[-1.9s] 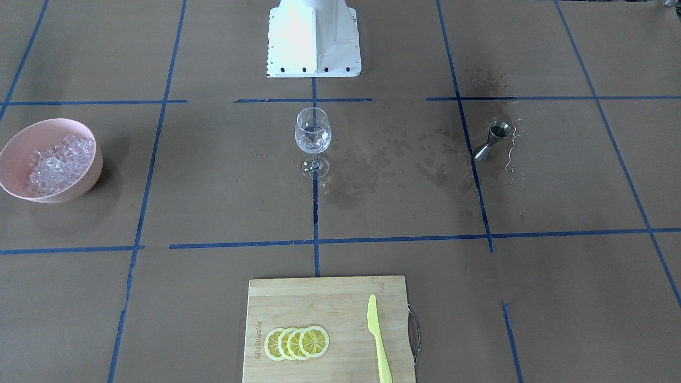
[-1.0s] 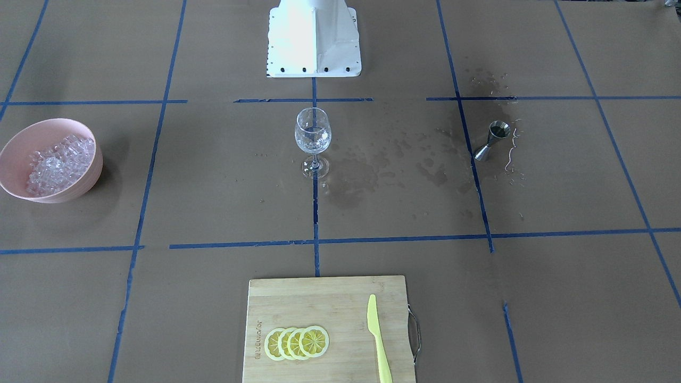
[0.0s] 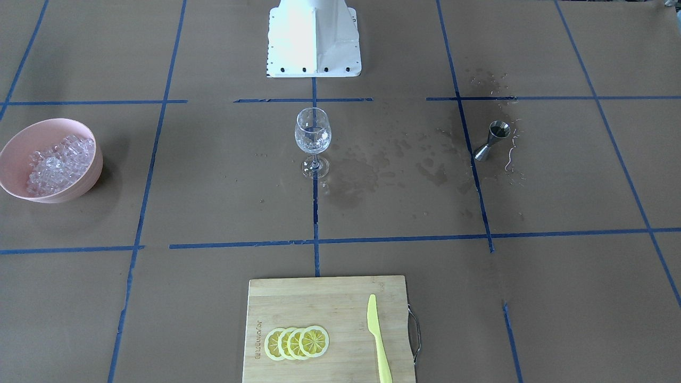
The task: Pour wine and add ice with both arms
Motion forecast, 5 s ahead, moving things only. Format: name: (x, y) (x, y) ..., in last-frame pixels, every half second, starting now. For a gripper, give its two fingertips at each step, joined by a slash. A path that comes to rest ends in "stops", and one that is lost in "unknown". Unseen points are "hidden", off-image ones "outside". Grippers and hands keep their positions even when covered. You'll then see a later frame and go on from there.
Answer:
robot's left gripper: outside (646, 163)/(597, 144) (573, 160)/(529, 146) (531, 145)/(491, 136) (521, 140)/(484, 133) (516, 139)/(480, 133) (513, 145)/(477, 141) (504, 148)/(479, 145) stops

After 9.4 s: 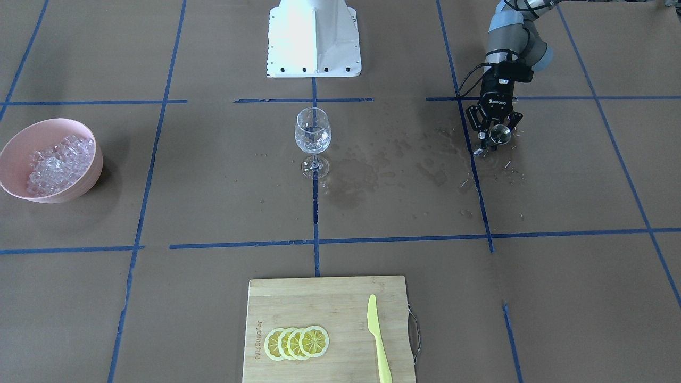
steel jigger: (494, 139) (483, 129) (472, 119) (434, 109) (385, 99) (373, 105) (361, 108) (349, 109) (339, 106) stops
robot's left gripper: (493, 151)/(485, 150) (495, 146)/(487, 144) (483, 135)/(474, 133) (430, 115)/(423, 111) (384, 112)/(379, 106) (373, 120)/(368, 114) (363, 126)/(359, 119) (353, 124)/(348, 118) (342, 119)/(338, 113) stops

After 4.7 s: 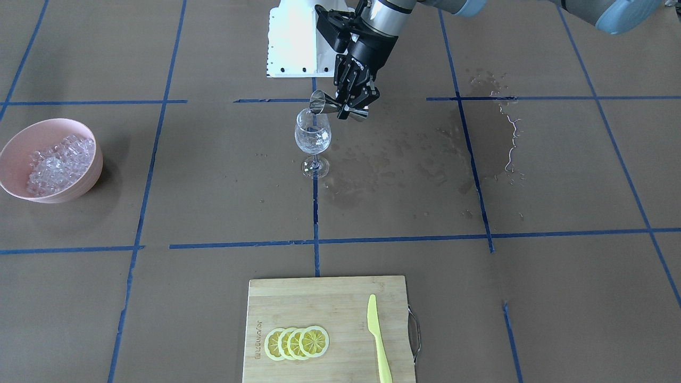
steel jigger: (336, 105) (344, 103) (348, 100) (346, 97) (344, 95) (342, 95) (343, 95) (345, 96) (343, 94) (363, 96) (391, 100)
robot's left gripper: (342, 119)/(338, 113) (350, 117)/(346, 112) (354, 111)/(351, 105) (352, 107)/(349, 102) (352, 105)/(348, 100) (349, 106)/(345, 100) (350, 109)/(346, 104) (355, 106)/(351, 100) (352, 104)/(348, 99) (361, 99)/(356, 94) (398, 110)/(391, 105)

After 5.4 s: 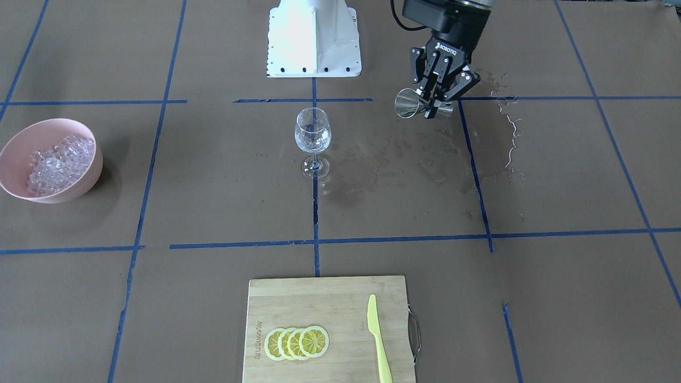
steel jigger: (420, 104) (471, 116) (522, 128) (529, 134) (519, 136) (509, 139) (505, 140) (502, 141) (498, 140) stops
robot's left gripper: (428, 117)/(420, 113) (474, 126)/(465, 122) (532, 144)/(522, 141) (526, 143)/(517, 141) (512, 147)/(504, 145) (505, 152)/(497, 151) (508, 152)/(499, 151) (500, 154)/(492, 153) (496, 152)/(488, 151) stops

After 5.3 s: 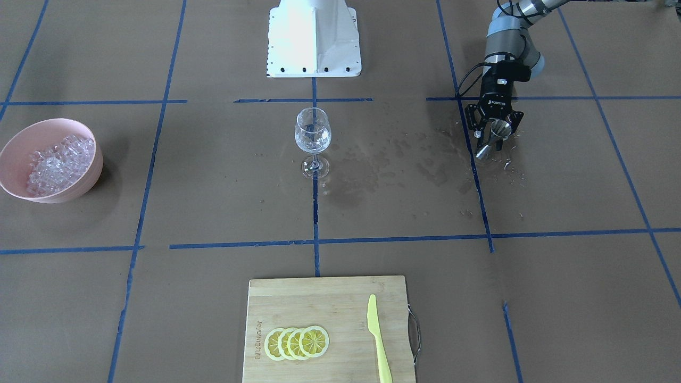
robot's left gripper: (498, 150)/(482, 148) (509, 146)/(478, 141) (519, 139)/(484, 133) (532, 125)/(494, 118) (537, 118)/(495, 110) (563, 141)/(515, 134) (616, 187)/(563, 178) outside/(644, 183) outside outside outside

